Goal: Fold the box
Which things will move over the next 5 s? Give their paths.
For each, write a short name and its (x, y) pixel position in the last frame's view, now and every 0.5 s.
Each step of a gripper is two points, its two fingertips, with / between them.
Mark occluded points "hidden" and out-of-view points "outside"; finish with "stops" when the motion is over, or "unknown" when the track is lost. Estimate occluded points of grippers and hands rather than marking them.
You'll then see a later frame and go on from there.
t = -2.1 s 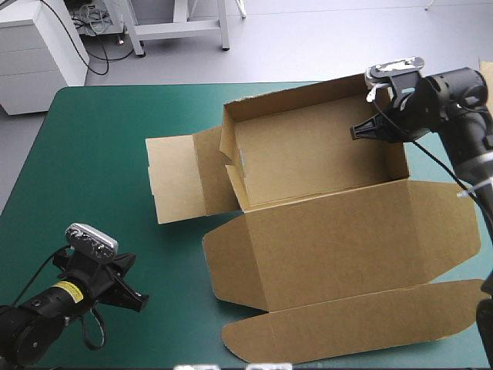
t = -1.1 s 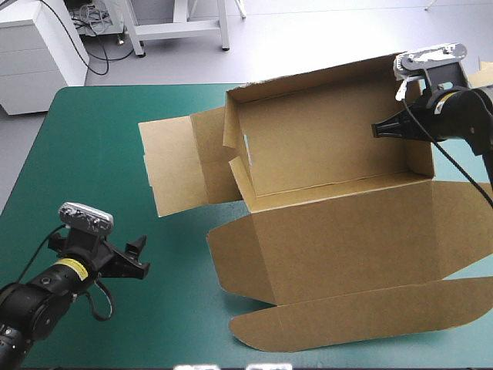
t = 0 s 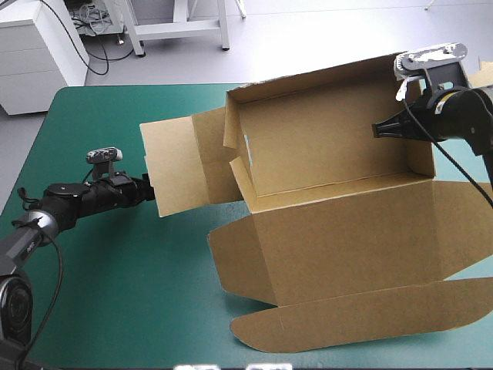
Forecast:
brown cardboard box: (334, 206) (331, 206) (330, 206) (322, 217) (321, 218) (319, 215) (317, 214) (315, 213) (310, 214) (296, 218) (280, 224)
left gripper: (169, 182)/(171, 188) (182, 178)/(183, 183) (202, 163)/(203, 167) (217, 164)/(217, 168) (218, 153)/(218, 157) (220, 146)/(220, 151) (221, 146)/(221, 151) (221, 145)/(221, 150) (219, 145)/(218, 152) (211, 147)/(205, 156) (196, 153)/(186, 160)
right gripper: (410, 123)/(418, 122) (408, 123)/(417, 122) (403, 124)/(412, 122) (378, 131)/(386, 130) (372, 132)/(381, 130) (370, 129)/(379, 128) (368, 128)/(376, 126) (365, 127)/(373, 125) (358, 127)/(366, 125) (340, 129)/(348, 127) (321, 134)/(330, 132)

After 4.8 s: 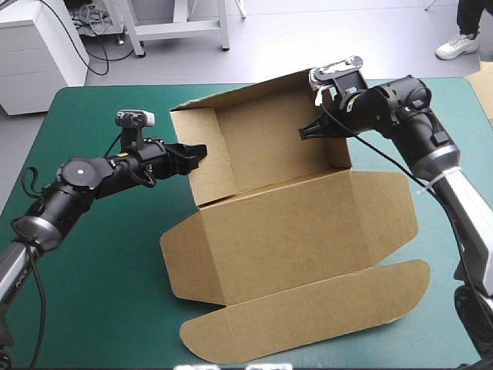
brown cardboard box: (286, 220) (273, 235) (270, 249) (273, 250) (278, 243) (277, 237) (280, 236) (285, 234) (306, 229) (380, 215) (426, 207)
left gripper: (206, 149)/(197, 160) (190, 160)/(180, 162) (201, 168)/(193, 168) (206, 172)/(197, 172) (209, 172)/(193, 170) (196, 154)/(178, 154) (167, 165)/(155, 167) (131, 236)/(127, 238) (101, 293)/(104, 295) (94, 297)/(97, 300) (89, 299)/(93, 302)
right gripper: (327, 130)/(336, 128) (317, 146)/(325, 144) (320, 163)/(327, 162) (316, 167)/(326, 165) (310, 156)/(327, 153) (312, 140)/(330, 137) (321, 135)/(337, 132) (325, 146)/(336, 143) (327, 154)/(334, 152) outside outside

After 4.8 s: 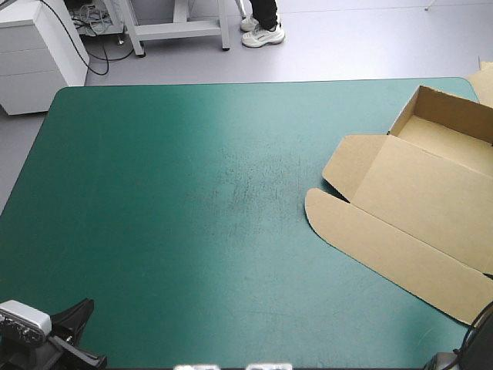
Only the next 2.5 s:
right gripper: outside outside outside (410, 208)/(427, 204) (411, 259)/(425, 258) (414, 277)/(424, 278)

